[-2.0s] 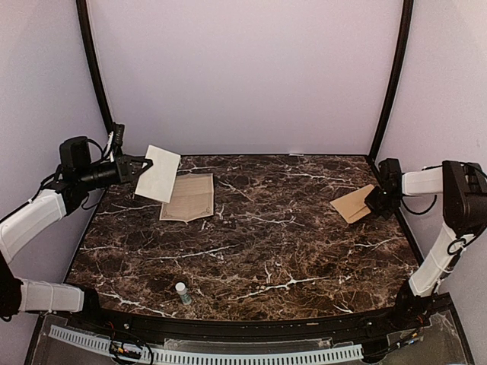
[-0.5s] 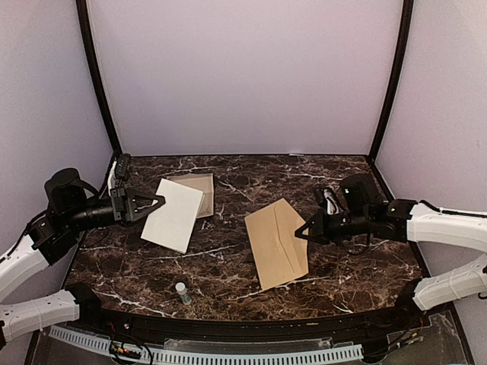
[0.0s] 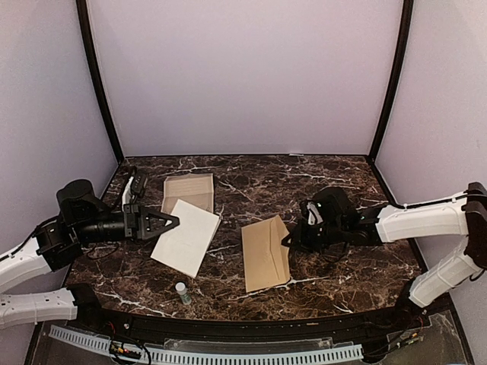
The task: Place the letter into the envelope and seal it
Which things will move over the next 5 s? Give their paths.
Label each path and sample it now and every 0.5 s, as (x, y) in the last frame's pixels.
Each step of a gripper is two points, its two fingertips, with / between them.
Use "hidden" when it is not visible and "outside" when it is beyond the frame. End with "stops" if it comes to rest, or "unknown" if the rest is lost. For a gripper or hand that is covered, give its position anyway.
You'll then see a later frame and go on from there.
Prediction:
folded white paper: (186, 237) (203, 239) (216, 236) (226, 229) (237, 223) (267, 230) (287, 236) (292, 241) (293, 250) (292, 258) (292, 264)
brown envelope: (266, 253) (267, 257) (267, 259) (267, 259) (267, 259) (267, 259) (267, 259) (267, 259) (268, 258) (269, 259) (273, 262)
robot's left gripper: (178, 222)/(178, 221) (185, 219)/(185, 219) (216, 219)/(216, 219) (217, 201)/(217, 201) (222, 207)/(222, 207) (218, 233)/(230, 226) (218, 257)/(235, 251) (228, 270)/(244, 265) (235, 267)/(250, 263) (239, 269)/(250, 267) (248, 277)/(256, 275)
robot's right gripper: (282, 242)/(286, 244) (285, 217)/(303, 226) (261, 223)/(270, 227) (240, 228)/(247, 230) (241, 222)/(242, 222) (267, 224)/(267, 224) (290, 233)/(290, 233) (295, 238)/(296, 238) (295, 248)/(295, 248) (300, 255)/(300, 255) (302, 265)/(302, 265)

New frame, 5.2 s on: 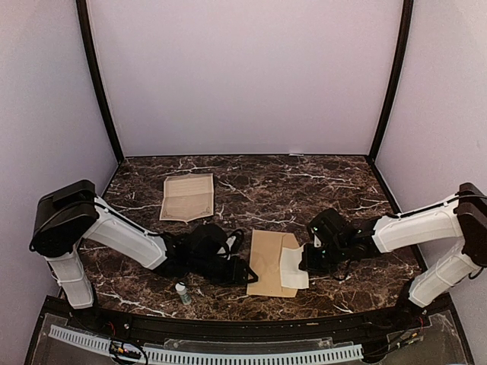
folded white paper: (292, 267) (292, 267) (288, 268) (287, 268) (285, 268) (283, 269) (280, 270) (278, 271) stops
robot's left gripper: (248, 280)/(256, 278) (242, 270)/(252, 269) (250, 269)/(253, 269) (251, 270)/(253, 270) (251, 270)/(253, 270) (248, 266)/(254, 266) (248, 265)/(254, 265) (251, 265)/(254, 265) (246, 265)/(255, 263) (245, 270)/(255, 269) (249, 273)/(256, 272)
robot's right gripper: (301, 266)/(301, 266) (299, 266)/(300, 266) (293, 266)/(293, 266) (284, 265)/(284, 265) (284, 259)/(294, 259) (288, 259)/(300, 259) (288, 261)/(297, 261) (277, 264)/(286, 263) (276, 259)/(287, 259) (283, 267)/(296, 267) (277, 271)/(289, 271)

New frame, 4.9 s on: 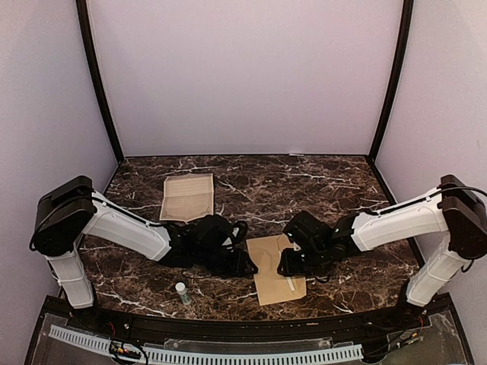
folded white paper: (278, 271) (270, 271) (265, 272) (264, 272) (264, 272) (262, 271) stops
brown envelope: (276, 269) (269, 270) (264, 271) (263, 271) stops
robot's left gripper: (249, 272)/(257, 271) (251, 276)/(256, 276) (249, 276)/(257, 275) (234, 273)/(247, 272) (235, 278)/(246, 277) (238, 279)/(247, 278) (213, 256)/(234, 253) (183, 226)/(201, 212) (164, 233)/(177, 217) (157, 225)/(167, 212) (163, 218)/(169, 210)
robot's right gripper: (279, 271)/(291, 271) (269, 273)/(281, 272) (265, 273)/(276, 273) (268, 273)/(281, 273) (266, 277)/(278, 277) (261, 278)/(272, 277) (258, 255)/(278, 254) (287, 228)/(306, 229) (292, 230)/(310, 232) stops

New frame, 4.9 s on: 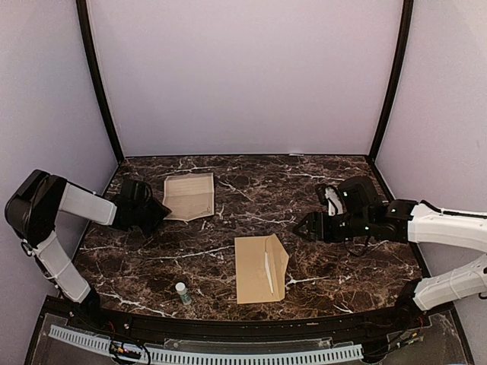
lined letter sheet with ornate border: (188, 197) (189, 196) (186, 194) (192, 187) (217, 197) (243, 209) (249, 206) (251, 202) (255, 197) (269, 197) (281, 203)
robot's left gripper: (162, 221)/(169, 211) (167, 214)/(168, 211) (163, 205)/(163, 204) (176, 174)/(176, 174) (205, 191)/(205, 191) (214, 192)/(214, 192) (210, 194)/(210, 194) (210, 188)/(210, 188) (213, 188)/(213, 188) (182, 160)/(186, 161) (166, 166)/(180, 158)
robot's right gripper: (295, 230)/(312, 232) (291, 229)/(309, 230) (293, 225)/(311, 227) (289, 199)/(307, 202) (296, 195)/(307, 193) (294, 201)/(301, 194) (297, 202)/(298, 194) (296, 203)/(295, 200) (293, 201)/(293, 201) (298, 197)/(298, 197) (300, 195)/(300, 195)

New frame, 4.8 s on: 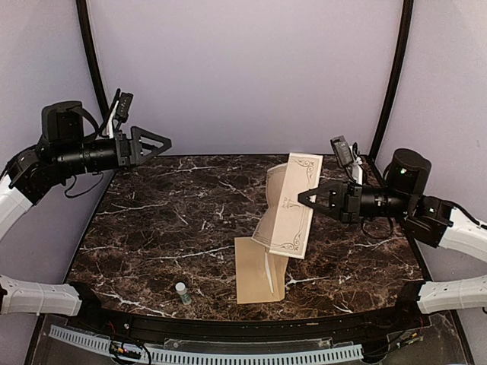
lined letter sheet with ornate border: (286, 206) (270, 198) (246, 195) (223, 192) (206, 188) (193, 185) (213, 193) (229, 198) (238, 184) (241, 179) (240, 185)
robot's left gripper: (159, 151)/(171, 144) (177, 193)/(192, 185) (191, 205)/(203, 198) (227, 210)/(232, 208) (220, 190)/(213, 188) (218, 193)/(208, 191) (209, 186)/(199, 184) (209, 188)/(198, 184) (209, 191)/(195, 188) (208, 192)/(192, 188) (208, 197)/(199, 195)
robot's right gripper: (299, 198)/(299, 198) (290, 190)/(290, 190) (263, 183)/(263, 183) (266, 180)/(266, 180) (263, 183)/(263, 183) (258, 184)/(258, 184) (257, 184)/(257, 184) (257, 186)/(257, 186) (260, 190)/(260, 190) stops

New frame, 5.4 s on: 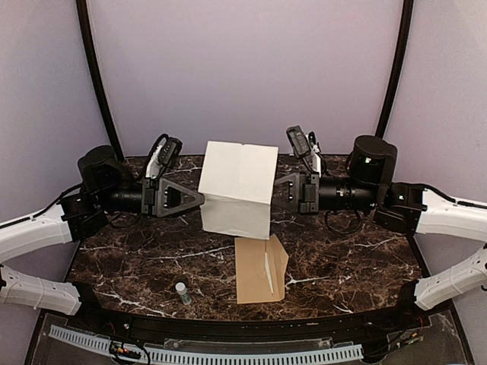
lined letter sheet with ornate border: (238, 190) (231, 205) (231, 206) (231, 207) (231, 208) (232, 205) (232, 203) (230, 219) (228, 238) (226, 257) (224, 268)
robot's left gripper: (208, 201)/(203, 200) (210, 204)/(209, 203) (210, 204)/(209, 204) (208, 197)/(208, 197) (211, 203)/(211, 202) (207, 208)/(203, 204) (205, 210)/(204, 209) (202, 210)/(202, 210) (207, 221)/(207, 221) (206, 240)/(206, 240) (205, 248)/(205, 248)
robot's right gripper: (255, 192)/(255, 192) (249, 205)/(249, 205) (257, 199)/(259, 200) (247, 206)/(250, 206) (241, 212)/(242, 212) (243, 205)/(243, 205) (242, 201)/(242, 201) (241, 203)/(247, 207) (267, 191)/(281, 193) (247, 226)/(255, 218) (232, 246)/(238, 239)

